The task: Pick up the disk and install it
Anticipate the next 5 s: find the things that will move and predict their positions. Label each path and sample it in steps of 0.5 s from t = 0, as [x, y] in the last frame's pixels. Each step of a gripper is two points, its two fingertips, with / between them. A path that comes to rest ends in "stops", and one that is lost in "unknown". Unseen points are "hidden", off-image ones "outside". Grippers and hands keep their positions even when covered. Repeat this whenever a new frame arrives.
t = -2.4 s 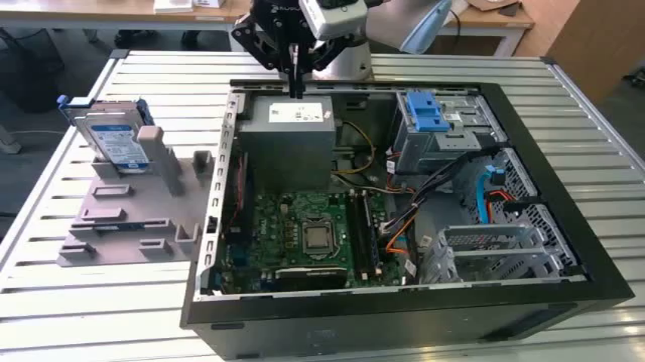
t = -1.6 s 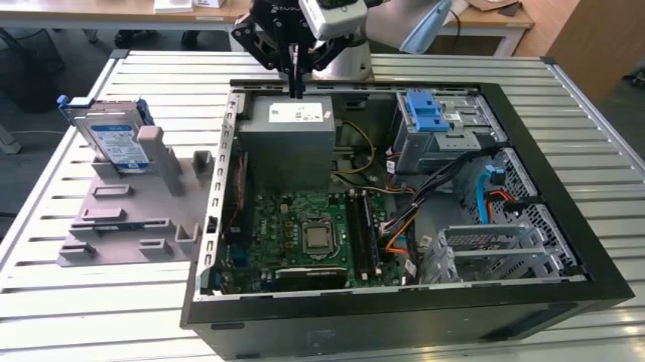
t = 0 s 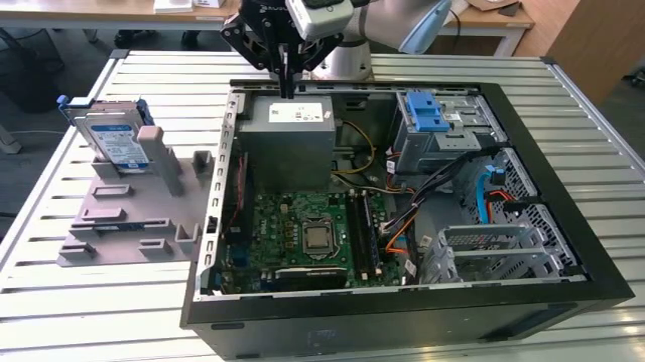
gripper: [291, 95]/[287, 95] [289, 95]/[286, 95] [287, 95]/[283, 95] [281, 95]/[281, 95] [276, 95]/[275, 95] [271, 95]/[270, 95] [266, 96]/[265, 96] [261, 96]/[261, 96] [258, 96]/[257, 96] [254, 96]/[253, 96] [249, 96]/[249, 96]

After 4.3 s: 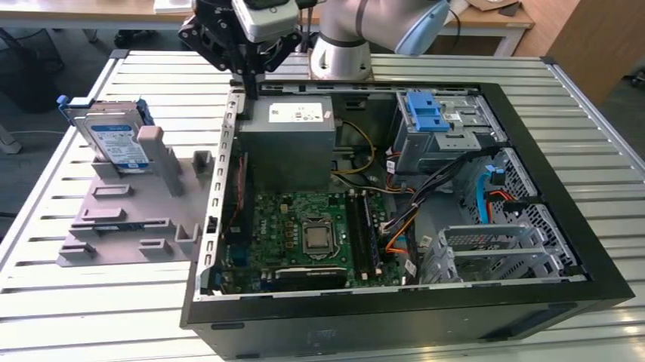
gripper: [255, 96]/[255, 96] [251, 96]/[251, 96] [247, 96]/[246, 96] [243, 97]/[242, 97] [240, 97]/[239, 97] [236, 97]/[236, 97] [234, 97]/[233, 97] stops

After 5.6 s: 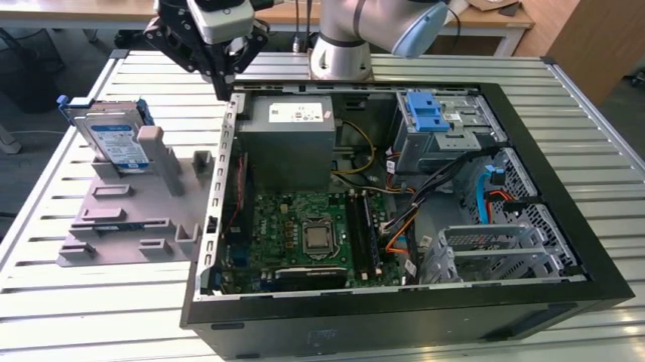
gripper: [227, 97]/[227, 97] [225, 97]/[224, 97] [223, 97]/[222, 97] [220, 96]/[220, 96] [218, 96]/[218, 96] [216, 96]/[216, 96] [215, 96]/[214, 96] stops

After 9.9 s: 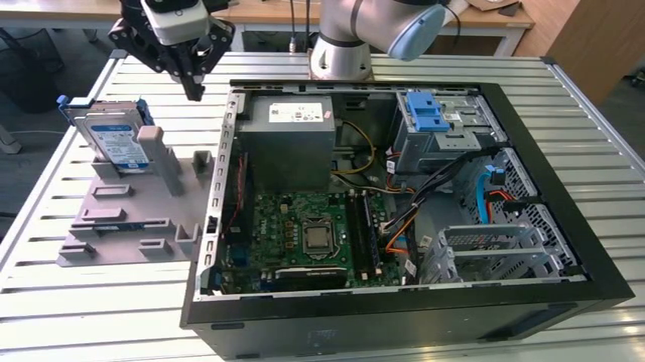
gripper: [198, 97]/[198, 97] [197, 97]/[197, 97] [197, 97]/[196, 97] [194, 96]/[194, 96] [190, 95]/[190, 95] [186, 93]/[186, 93] [182, 93]/[182, 93] [179, 92]/[179, 92] [176, 92]/[176, 92] [173, 91]/[172, 91] [170, 91]/[169, 91]

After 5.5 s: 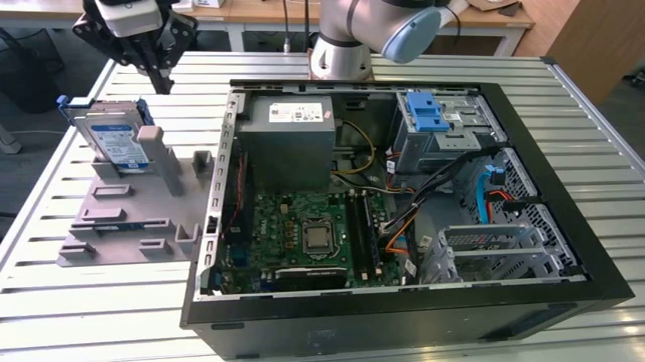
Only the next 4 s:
gripper: [167, 91]/[166, 91] [163, 90]/[162, 90] [159, 90]/[159, 90] [156, 90]/[155, 90] [150, 89]/[150, 89] [144, 89]/[143, 89] [138, 91]/[137, 91] [130, 91]/[130, 91] [122, 90]/[121, 90]

